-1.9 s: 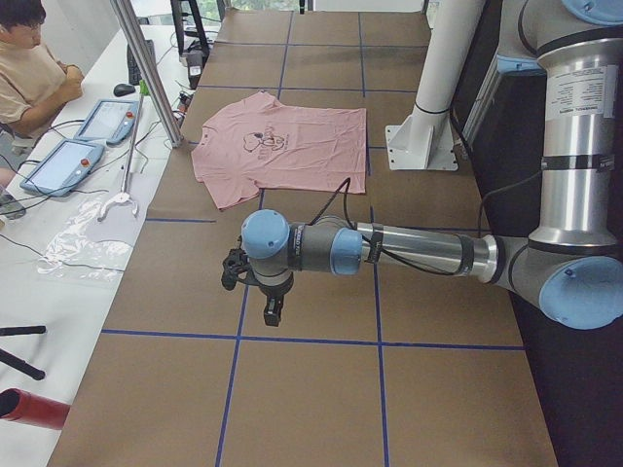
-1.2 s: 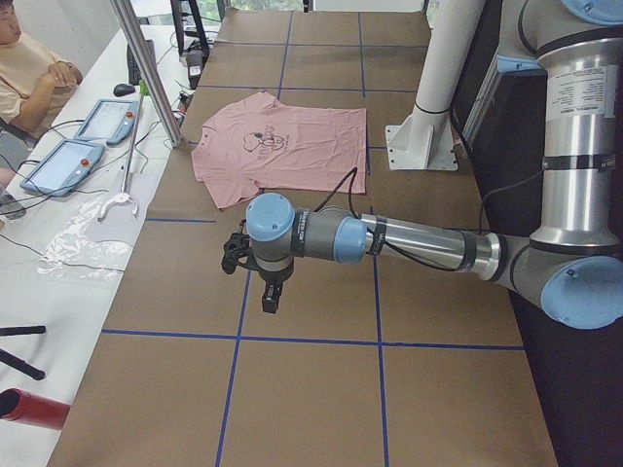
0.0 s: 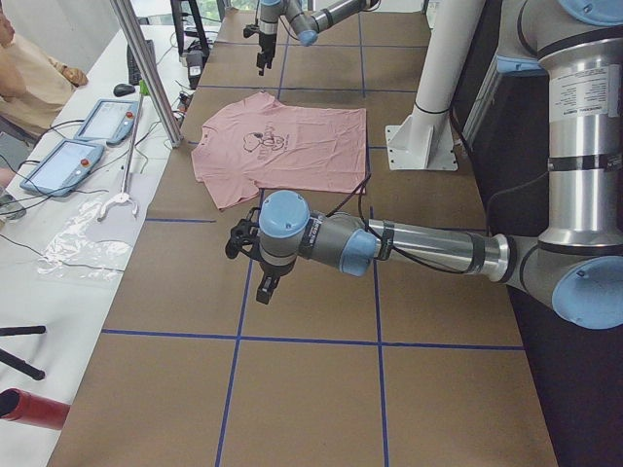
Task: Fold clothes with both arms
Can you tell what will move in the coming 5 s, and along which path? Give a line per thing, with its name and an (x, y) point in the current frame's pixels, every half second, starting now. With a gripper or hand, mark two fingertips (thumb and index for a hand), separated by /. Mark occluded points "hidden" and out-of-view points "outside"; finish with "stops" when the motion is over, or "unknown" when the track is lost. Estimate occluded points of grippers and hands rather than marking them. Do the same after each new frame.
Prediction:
human hand on the left: (2, 23)/(0, 15) (2, 23)/(0, 15) (12, 29)/(11, 22) (39, 47)/(44, 45) (67, 64)/(76, 67) (51, 48)/(53, 44) (28, 26)/(23, 15) (27, 25)/(21, 14) (28, 26)/(21, 14) (40, 40)/(37, 30) (52, 53)/(52, 46)
human hand on the right: (75, 75)/(84, 84) (75, 75)/(84, 84) (75, 73)/(83, 82) (74, 69)/(83, 77) (74, 64)/(82, 72) (72, 74)/(80, 80) (69, 86)/(77, 91) stops
robot's left gripper: (267, 296)/(281, 265) (266, 293)/(280, 262) (265, 291)/(279, 260) (263, 286)/(277, 255) (263, 285)/(276, 253) (262, 284)/(276, 252) (259, 278)/(272, 247) (252, 249)/(262, 220) (233, 210)/(238, 186) (220, 207)/(224, 188) (217, 211)/(220, 199)
robot's right gripper: (263, 76)/(270, 69) (256, 92)/(264, 86) (259, 94)/(266, 88) (263, 94)/(265, 93) (261, 94)/(261, 94) (254, 108)/(254, 108) (247, 119)/(250, 118) (249, 115)/(259, 110) (264, 95)/(274, 92) (274, 88)/(283, 85) (275, 88)/(284, 85)

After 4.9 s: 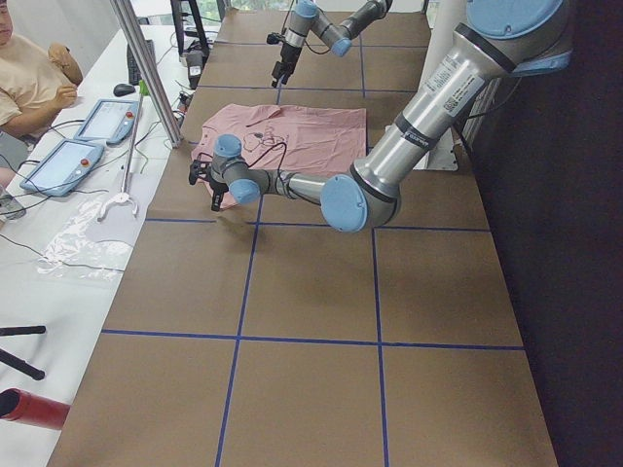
human hand on the left: (51, 53)/(51, 45) (61, 60)/(64, 59) (72, 67)/(78, 73) (62, 61)/(68, 66) (35, 42)/(36, 41) (10, 25)/(8, 18) (40, 46)/(44, 44) (70, 66)/(80, 71) (60, 58)/(67, 60) (20, 29)/(19, 22) (7, 20)/(2, 10)
human hand on the right: (69, 87)/(77, 91) (71, 84)/(80, 89) (74, 81)/(82, 87) (77, 79)/(86, 85) (80, 77)/(89, 84) stops
robot's left gripper: (217, 210)/(220, 198) (218, 211)/(220, 202) (219, 193)/(219, 193) (230, 164)/(230, 164) (228, 157)/(228, 157) (245, 155)/(245, 144) (277, 154)/(278, 141) (295, 155)/(295, 141) (297, 152)/(298, 134) stops
robot's right gripper: (275, 88)/(284, 85) (274, 88)/(284, 85) (272, 86)/(282, 83) (270, 86)/(280, 83) (269, 86)/(278, 83) (274, 89)/(283, 86) (317, 100)/(327, 93) (353, 108)/(362, 101) (360, 112)/(369, 105) (362, 114)/(369, 108) (365, 111)/(365, 111)

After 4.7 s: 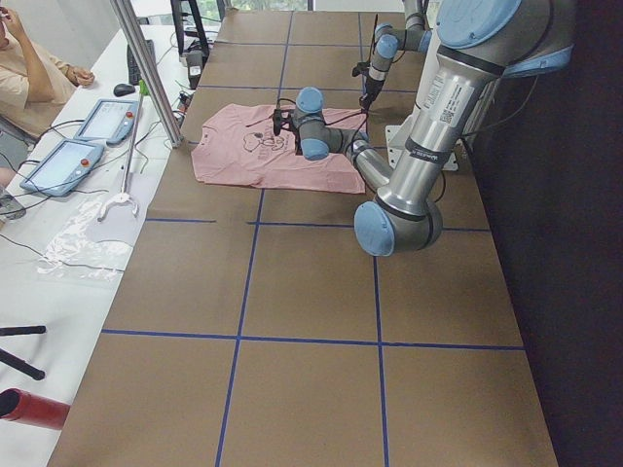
pink T-shirt: (280, 148) (280, 148) (280, 148) (280, 148) (280, 148) (280, 148) (280, 148) (280, 148) (283, 148) (292, 147) (297, 146)
human hand on the left: (7, 19)/(2, 9) (7, 20)/(2, 10) (7, 21)/(1, 12) (7, 21)/(1, 14) (19, 27)/(15, 19) (14, 25)/(9, 17) (17, 29)/(14, 22) (47, 53)/(53, 52) (69, 70)/(81, 74) (72, 73)/(83, 78) (75, 75)/(85, 80)
robot's left gripper: (297, 152)/(298, 132) (302, 152)/(302, 134) (334, 162)/(333, 143) (355, 180)/(350, 163) (360, 190)/(355, 173) (367, 192)/(361, 178) (368, 195)/(363, 181) (368, 197)/(363, 185) (366, 189)/(366, 189) (373, 176)/(373, 176) (392, 160)/(392, 159)
robot's right gripper: (364, 112)/(367, 110) (366, 110)/(366, 110) (366, 109)/(366, 108) (366, 108)/(366, 108) (366, 109)/(366, 108) (366, 109)/(366, 109) (366, 108)/(366, 108) (365, 108)/(365, 108) (365, 108)/(365, 107) (367, 102)/(367, 102) (371, 86)/(371, 86)

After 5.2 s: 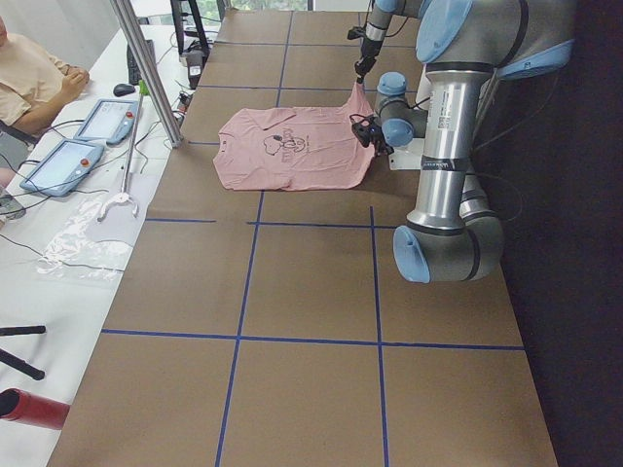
pink T-shirt: (297, 146) (283, 148) (269, 149) (266, 150) stops
robot's left gripper: (377, 156)/(376, 156) (307, 161)/(307, 160) (255, 174)/(255, 174) (239, 180)/(239, 179) (234, 183)/(233, 183) (233, 181)/(233, 181) (235, 180)/(234, 174) (244, 170)/(243, 164) stops
robot's right gripper: (359, 84)/(359, 84) (309, 91)/(309, 91) (268, 91)/(269, 91) (249, 100)/(249, 100) (246, 106)/(246, 106) (245, 106)/(245, 106) (241, 103)/(250, 98) (278, 98)/(289, 93) (297, 107)/(308, 104) (300, 110)/(311, 107) (304, 110)/(307, 109)

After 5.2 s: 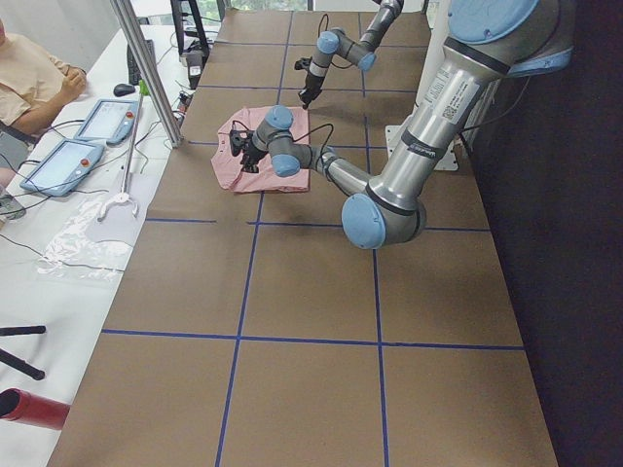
pink T-shirt: (264, 151) (296, 140) (327, 129) (332, 129) (337, 128) (337, 128) (337, 128) (337, 128) (337, 128) (333, 130) (314, 140)
human hand on the left: (74, 76)/(84, 80) (74, 76)/(84, 80) (74, 76)/(84, 80) (74, 76)/(84, 80) (66, 72)/(75, 74) (19, 45)/(21, 37) (13, 43)/(12, 35) (10, 42)/(9, 35) (38, 54)/(43, 51) (62, 64)/(71, 65) (67, 68)/(77, 69)
robot's left gripper: (244, 171)/(243, 165) (246, 164)/(245, 157) (262, 155)/(260, 146) (283, 149)/(281, 140) (321, 163)/(314, 148) (335, 176)/(329, 164) (339, 176)/(333, 165) (338, 178)/(333, 168) (337, 179)/(333, 171) (333, 171)/(333, 171) (306, 169)/(306, 169)
robot's right gripper: (305, 109)/(306, 109) (328, 102)/(328, 102) (383, 95)/(383, 95) (396, 95)/(402, 90) (363, 82)/(376, 77) (341, 75)/(354, 73) (337, 79)/(351, 77) stops

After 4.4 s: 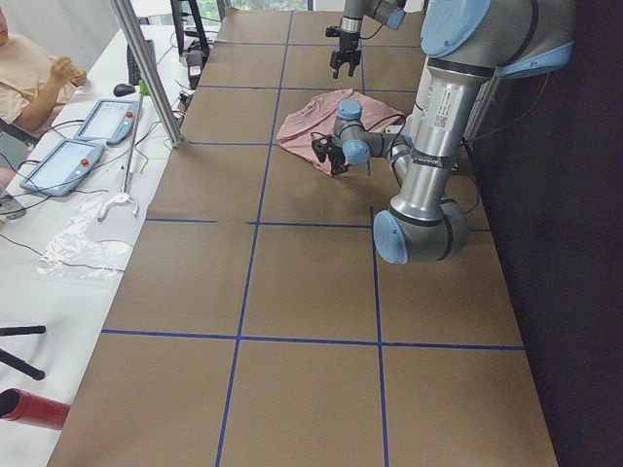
pink T-shirt: (337, 128) (318, 138) (299, 148) (281, 157) stops
human hand on the left: (60, 63)/(70, 64) (66, 67)/(76, 68) (72, 71)/(82, 73) (78, 75)/(88, 77) (77, 77)/(88, 80) (77, 78)/(88, 81) (77, 78)/(88, 81) (56, 59)/(61, 57) (35, 39)/(33, 32) (23, 29)/(19, 19) (23, 30)/(19, 19)
robot's left gripper: (334, 173)/(334, 173) (315, 169)/(315, 169) (256, 169)/(256, 168) (215, 177)/(215, 175) (224, 185)/(223, 170) (240, 185)/(238, 168) (242, 184)/(240, 166) stops
robot's right gripper: (336, 79)/(350, 77) (336, 79)/(350, 77) (335, 79)/(349, 77) (331, 79)/(346, 78) (326, 100)/(340, 96) (341, 125)/(346, 113) (345, 138)/(345, 124) (344, 143)/(344, 127) (344, 141)/(343, 125) (345, 120)/(343, 103) (339, 121)/(338, 105)

